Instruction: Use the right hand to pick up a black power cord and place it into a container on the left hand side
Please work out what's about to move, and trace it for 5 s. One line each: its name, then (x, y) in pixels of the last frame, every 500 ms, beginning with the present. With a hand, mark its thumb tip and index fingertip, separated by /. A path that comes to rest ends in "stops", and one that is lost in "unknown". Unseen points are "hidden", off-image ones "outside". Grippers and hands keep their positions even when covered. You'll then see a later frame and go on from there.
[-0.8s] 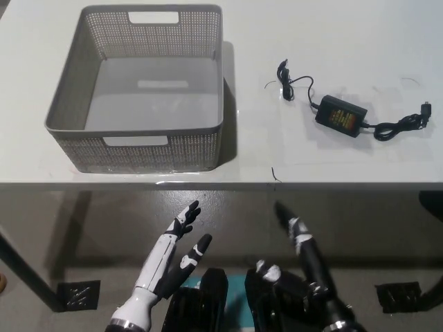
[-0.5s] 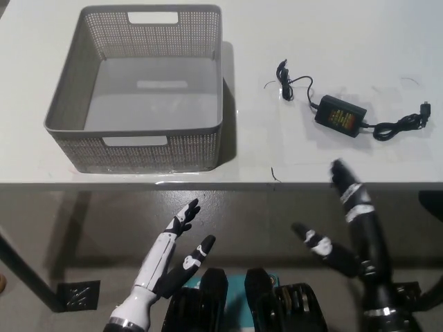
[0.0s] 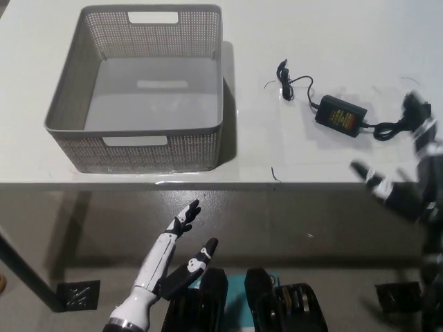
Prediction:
black power cord with adapter: (346, 113) (346, 113) (346, 113) (346, 113) (346, 113) (346, 113) (345, 113) (346, 109) (346, 95) (342, 46) hidden
left robot hand: (215, 239)/(197, 201) (214, 265)/(197, 225) (213, 266)/(198, 227) (215, 266)/(199, 225) (215, 262)/(198, 222) (216, 257)/(199, 218) (216, 251)/(200, 211) (217, 249)/(201, 209) (219, 243)/(203, 203) (219, 234)/(205, 194) (218, 234)/(204, 193)
right robot hand: (352, 163)/(411, 93) (361, 90)/(409, 26) (327, 75)/(356, 12) (337, 91)/(355, 39) (341, 107)/(361, 57) (325, 132)/(341, 87) (324, 137)/(343, 96) (332, 127)/(341, 92) (339, 106)/(341, 74) (336, 58)/(339, 23) (345, 0)/(348, 0)

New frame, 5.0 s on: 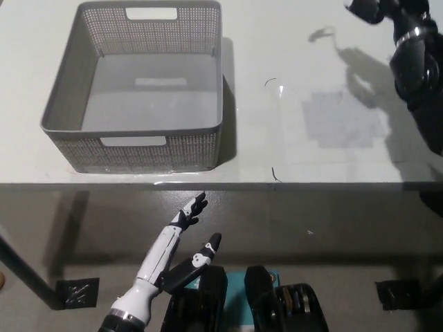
black power cord with adapter: hidden hidden hidden (132, 4) (130, 23) (132, 70) (138, 127) stops
left robot hand: (218, 234)/(204, 193) (219, 235)/(205, 195) (220, 237)/(207, 197) (219, 238)/(209, 197) (219, 237)/(212, 195) (220, 233)/(216, 192) (222, 230)/(219, 190) (225, 229)/(222, 189) (227, 230)/(224, 190) (227, 236)/(222, 196) (228, 241)/(219, 203)
right robot hand: (345, 0)/(348, 0) outside (152, 0)/(154, 0) (134, 5)/(132, 0) (127, 33)/(120, 5) (129, 70)/(126, 16) (124, 97)/(132, 28) (136, 64)/(159, 12) (178, 44)/(228, 0) (219, 118)/(262, 67) (242, 216)/(262, 156)

